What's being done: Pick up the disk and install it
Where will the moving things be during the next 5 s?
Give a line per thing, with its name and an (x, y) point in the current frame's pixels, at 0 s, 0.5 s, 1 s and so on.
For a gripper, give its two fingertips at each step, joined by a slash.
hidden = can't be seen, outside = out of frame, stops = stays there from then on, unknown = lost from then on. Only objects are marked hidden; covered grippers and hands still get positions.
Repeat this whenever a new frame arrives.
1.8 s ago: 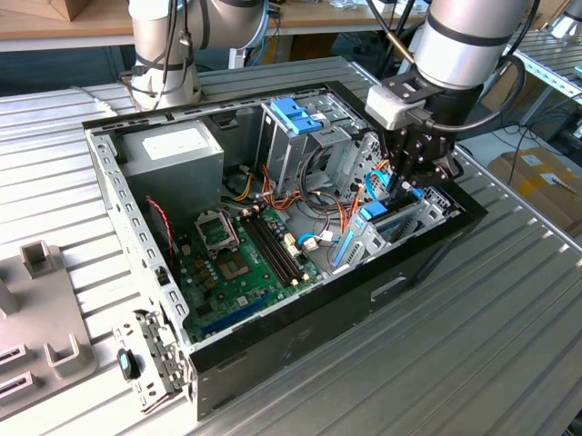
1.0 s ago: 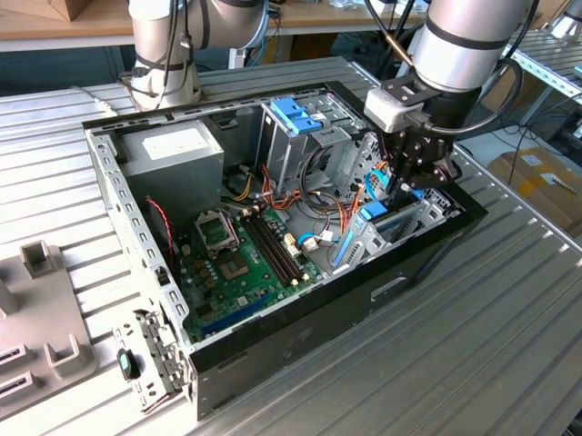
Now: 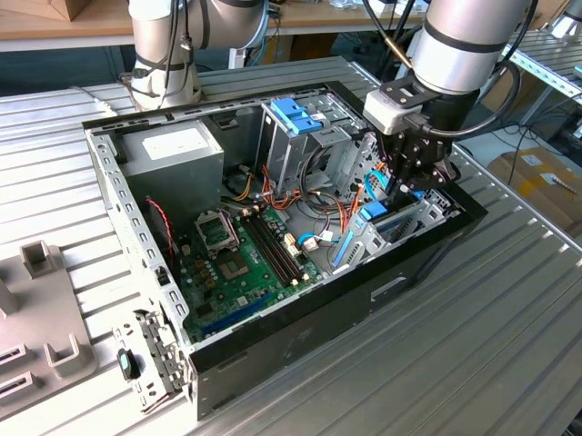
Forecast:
gripper: (395, 191)/(398, 194) (395, 191)/(398, 194) (392, 188)/(401, 197) (395, 179)/(408, 192) (396, 177)/(409, 190) (394, 178)/(407, 191) (392, 179)/(405, 192) (394, 179)/(407, 191) stops

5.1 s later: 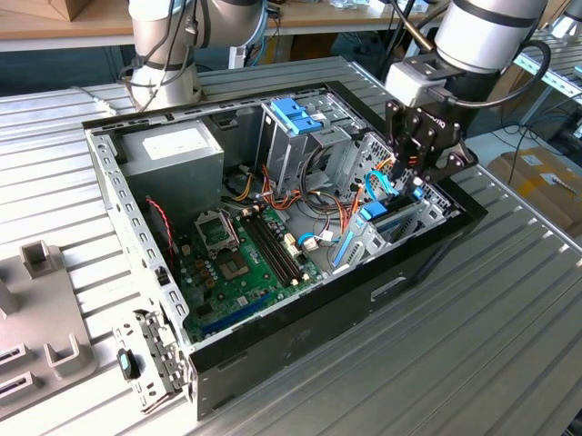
gripper: (397, 177)/(410, 189) (397, 176)/(409, 188) (396, 174)/(408, 186) (395, 172)/(408, 185) (396, 169)/(408, 181) (396, 169)/(408, 181) (396, 168)/(408, 180) (400, 166)/(412, 178) (403, 164)/(416, 176) stops

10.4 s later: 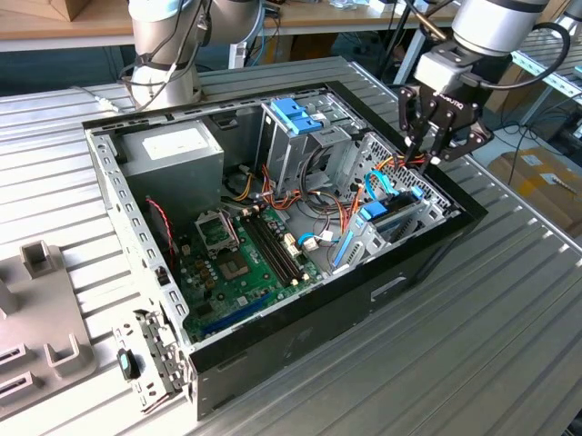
gripper: (411, 158)/(425, 169) (411, 158)/(426, 168) (410, 158)/(426, 167) (410, 158)/(426, 166) (412, 155)/(428, 163) (415, 154)/(431, 162) (417, 153)/(433, 161) stops

